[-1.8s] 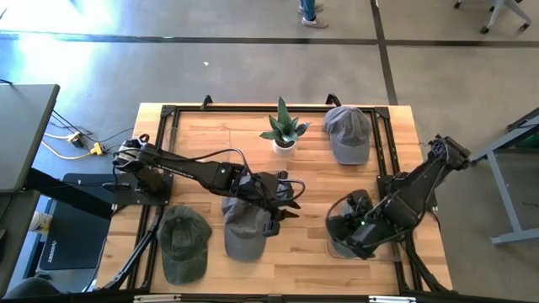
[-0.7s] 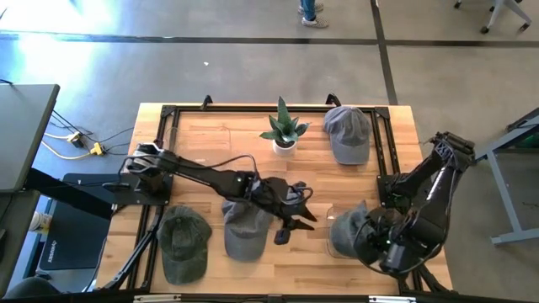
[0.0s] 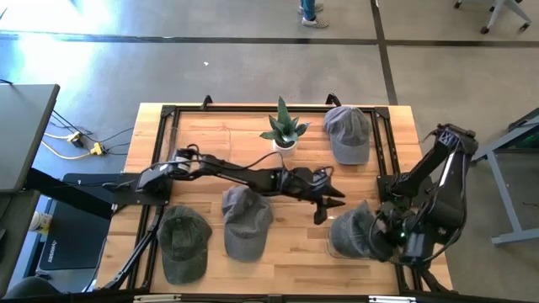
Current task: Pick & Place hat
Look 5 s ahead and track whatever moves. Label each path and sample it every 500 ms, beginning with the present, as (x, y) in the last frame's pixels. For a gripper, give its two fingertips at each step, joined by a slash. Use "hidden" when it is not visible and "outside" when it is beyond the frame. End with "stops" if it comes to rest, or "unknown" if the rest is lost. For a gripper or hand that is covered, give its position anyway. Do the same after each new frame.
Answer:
dark green baseball cap: (361, 231) (368, 231) (369, 231) (369, 231) (367, 233) (362, 236) (363, 236) (363, 237) (351, 240) (349, 242) (344, 237)
robot's left gripper: (345, 197)/(346, 203) (348, 200)/(348, 206) (346, 219)/(345, 225) (342, 224)/(340, 230) (340, 226)/(339, 232) (340, 229)/(337, 235) (338, 230)/(336, 236) (338, 230)/(336, 236) (338, 230)/(336, 236) (333, 229)/(331, 235) (316, 220)/(313, 227)
robot's right gripper: (376, 242)/(382, 238) (386, 233)/(396, 228) (389, 235)/(400, 228) (391, 238)/(402, 230) (384, 233)/(394, 225) (376, 247)/(379, 243) (380, 246)/(385, 241) (372, 252)/(375, 248) (361, 253)/(362, 249) (355, 259)/(358, 256) (337, 242)/(338, 242)

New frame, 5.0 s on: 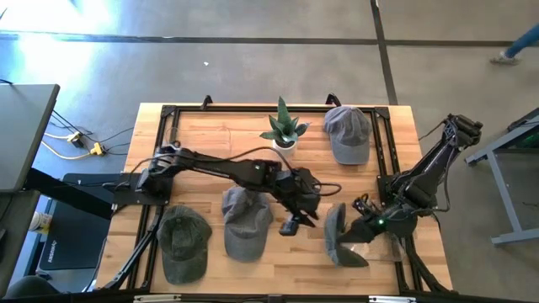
dark green baseball cap: (344, 237) (353, 234) (362, 231) (366, 231) (366, 232) (364, 232) (361, 230) (341, 235) (323, 226) (314, 217) (312, 211)
clear plastic container: (365, 233) (365, 233) (365, 233) (365, 233) (365, 233) (365, 233) (365, 233) (365, 233) (355, 228) (343, 225) (339, 223)
robot's left gripper: (316, 220)/(313, 227) (304, 215)/(302, 222) (303, 214)/(300, 221) (303, 213)/(301, 220) (303, 216)/(300, 222) (303, 215)/(300, 222) (313, 204)/(311, 211) (310, 202)/(309, 210) (311, 226)/(308, 233) (325, 232)/(321, 239) (316, 213)/(314, 220)
robot's right gripper: (337, 242)/(338, 242) (333, 229)/(334, 228) (396, 221)/(399, 219) (387, 227)/(394, 217) (384, 228)/(390, 218) (377, 232)/(378, 230) (359, 225)/(359, 225) (336, 216)/(336, 216) (322, 202)/(323, 202) (318, 194)/(318, 194) (317, 190)/(317, 190)

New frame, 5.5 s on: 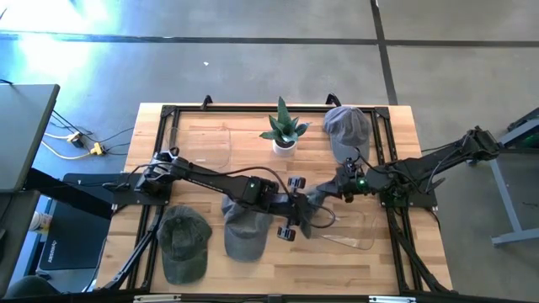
dark green baseball cap: (312, 207) (313, 201) (314, 198) (314, 196) (317, 196) (314, 197) (311, 199) stops
robot's left gripper: (308, 206)/(307, 213) (296, 190)/(297, 197) (290, 188)/(293, 194) (270, 183)/(274, 189) (293, 193)/(295, 198) (305, 203)/(307, 209) (289, 186)/(291, 192) (274, 183)/(276, 189) (254, 172)/(257, 178) (250, 167)/(253, 173) (250, 166)/(253, 172)
robot's right gripper: (316, 189)/(317, 191) (315, 188)/(318, 192) (317, 194)/(319, 196) (317, 187)/(319, 189) (316, 185)/(319, 186) (310, 179)/(313, 181) (308, 182)/(310, 183) (324, 209)/(323, 205) (302, 201)/(302, 201) (297, 196)/(297, 196) (288, 189)/(288, 188)

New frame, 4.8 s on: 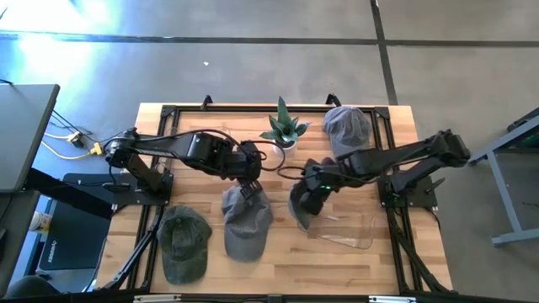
dark green baseball cap: (309, 200) (305, 200) (303, 199) (308, 200) (317, 202) (324, 208) (330, 213) stops
clear plastic container: (338, 222) (336, 221) (335, 221) (340, 221) (349, 222) (356, 222) (362, 222) stops
robot's left gripper: (250, 167)/(253, 173) (251, 168)/(254, 174) (248, 163)/(251, 169) (248, 161)/(251, 167) (249, 161)/(253, 167) (249, 161)/(253, 167) (249, 165)/(253, 171) (260, 190)/(262, 196) (268, 196)/(270, 202) (269, 201)/(271, 207) (269, 202)/(272, 208)
robot's right gripper: (304, 191)/(304, 191) (293, 192)/(293, 191) (354, 219)/(354, 219) (363, 232)/(363, 232) (384, 232)/(384, 232) (402, 223)/(402, 223) (396, 225)/(396, 224) (332, 207)/(332, 207) (319, 192)/(319, 192) (322, 221)/(322, 221) (327, 236)/(327, 236)

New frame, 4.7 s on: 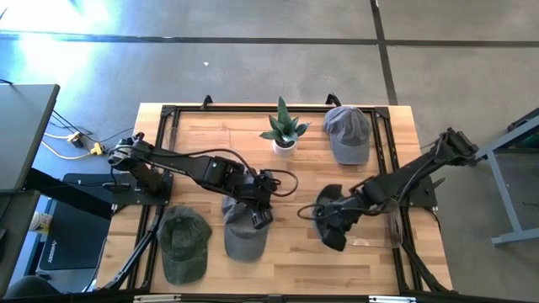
gray baseball cap: (247, 222) (247, 222) (247, 222) (247, 222) (247, 222) (247, 222) (247, 221) (251, 225) (257, 213) (260, 205) (260, 202)
robot's left gripper: (269, 202)/(272, 208) (269, 203)/(271, 209) (269, 205)/(271, 211) (234, 216)/(235, 223) (245, 222)/(245, 226) (243, 201)/(244, 215) (236, 208)/(238, 216) (251, 218)/(251, 218) (259, 199)/(259, 199) (264, 195)/(264, 195) (266, 191)/(266, 191)
robot's right gripper: (327, 238)/(327, 237) (326, 227)/(326, 227) (328, 199)/(328, 199) (314, 203)/(314, 203) (298, 196)/(298, 196) (292, 201)/(292, 201) (292, 205)/(292, 205) (311, 197)/(311, 197) (308, 192)/(308, 188) (290, 192)/(294, 178) (277, 199)/(278, 190)

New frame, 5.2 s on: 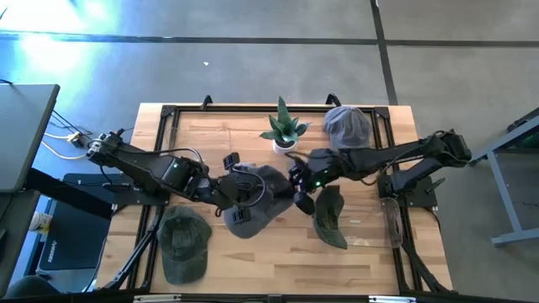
gray baseball cap: (259, 200) (275, 202) (289, 207) (305, 219) (303, 227) (284, 221) (287, 212) (289, 209) (290, 211) (306, 224) (297, 220)
robot's left gripper: (262, 185)/(262, 185) (266, 188)/(266, 201) (275, 181)/(276, 202) (296, 192)/(293, 214) (278, 220)/(278, 221) (267, 219)/(266, 220) (265, 208)/(264, 210) (252, 202)/(251, 210) (276, 188)/(275, 211) (296, 216)/(288, 233) (291, 229)/(290, 230)
robot's right gripper: (276, 197)/(276, 196) (294, 207)/(294, 207) (301, 210)/(301, 210) (308, 214)/(307, 214) (312, 219)/(312, 219) (305, 220)/(300, 217) (291, 208)/(291, 207) (288, 204)/(288, 204) (297, 203)/(297, 203) (303, 194)/(303, 194) (302, 194)/(302, 194)

